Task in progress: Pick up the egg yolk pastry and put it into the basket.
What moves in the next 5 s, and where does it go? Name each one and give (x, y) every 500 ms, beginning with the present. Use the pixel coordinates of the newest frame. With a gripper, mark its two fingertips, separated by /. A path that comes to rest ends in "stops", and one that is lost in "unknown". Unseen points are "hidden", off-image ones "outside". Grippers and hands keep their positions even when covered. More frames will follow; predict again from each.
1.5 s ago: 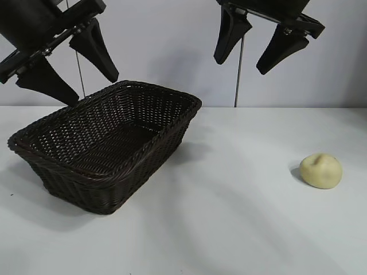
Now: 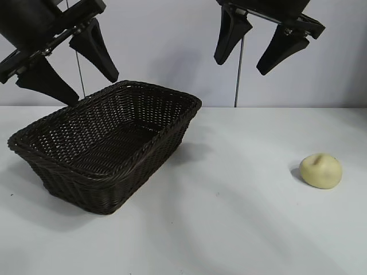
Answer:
dark wicker basket: (106, 145) (106, 145) (106, 145) (106, 145) (106, 145) (106, 145) (106, 145) (106, 145) (109, 145) (116, 149) (133, 147)
left gripper: (75, 104)/(115, 80) (56, 94)/(100, 65) (37, 84)/(84, 50) (1, 112)/(48, 78) (0, 155)/(45, 119) (4, 151)/(46, 108) (11, 173)/(53, 131) (32, 201)/(70, 161) (49, 193)/(66, 170) (53, 188)/(61, 172) (60, 178)/(69, 165)

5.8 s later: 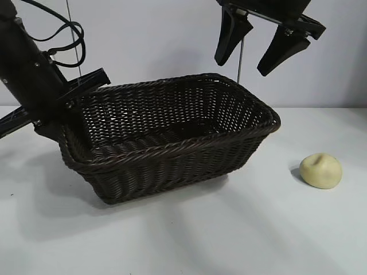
dark wicker basket: (167, 137) (158, 136) (154, 140) (164, 151) (166, 154) stops
left gripper: (79, 154)/(89, 149) (77, 142)/(88, 138) (78, 140)/(89, 136) (87, 150)/(98, 146) (73, 146)/(114, 142) (62, 125)/(105, 117) (44, 107)/(87, 97) (32, 103)/(77, 89) (62, 101)/(104, 76) (66, 108)/(107, 82) (67, 108)/(108, 81)
right gripper: (219, 64)/(262, 74) (219, 65)/(262, 75) (220, 66)/(263, 76) (220, 66)/(263, 77) (220, 66)/(264, 77) (220, 66)/(264, 77) (220, 66)/(264, 77) (220, 66)/(264, 77) (220, 65)/(263, 76) (222, 65)/(265, 76) (238, 74)/(283, 81)

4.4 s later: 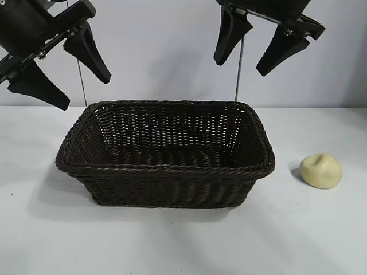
pale yellow egg yolk pastry: (321, 171) (321, 171) (321, 171) (321, 171) (321, 171) (320, 171) (319, 171) (324, 140) (328, 108) (323, 76) (291, 77)
right gripper: (218, 64)/(261, 74) (235, 72)/(279, 80) (274, 74)/(319, 82) (315, 80)/(361, 89) (320, 111)/(366, 118) (316, 149)/(362, 157) (306, 174)/(349, 181) (315, 142)/(345, 143) (324, 111)/(342, 106) (317, 78)/(337, 74) (284, 78)/(306, 75)

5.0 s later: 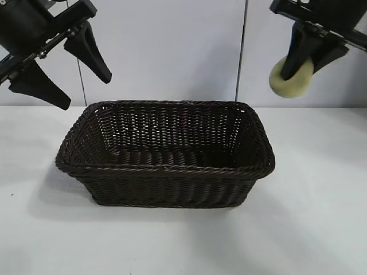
pale yellow egg yolk pastry: (291, 77) (238, 84) (218, 99) (198, 113) (193, 137) (192, 159) stops
right gripper: (284, 78)/(306, 75) (232, 87)/(253, 81) (212, 101)/(233, 96) (193, 116)/(213, 111) (182, 117)/(212, 119) (181, 109)/(219, 120) (203, 80)/(242, 92) (226, 51)/(264, 64) (248, 67)/(288, 77) (259, 76)/(300, 84) (260, 77)/(300, 85)

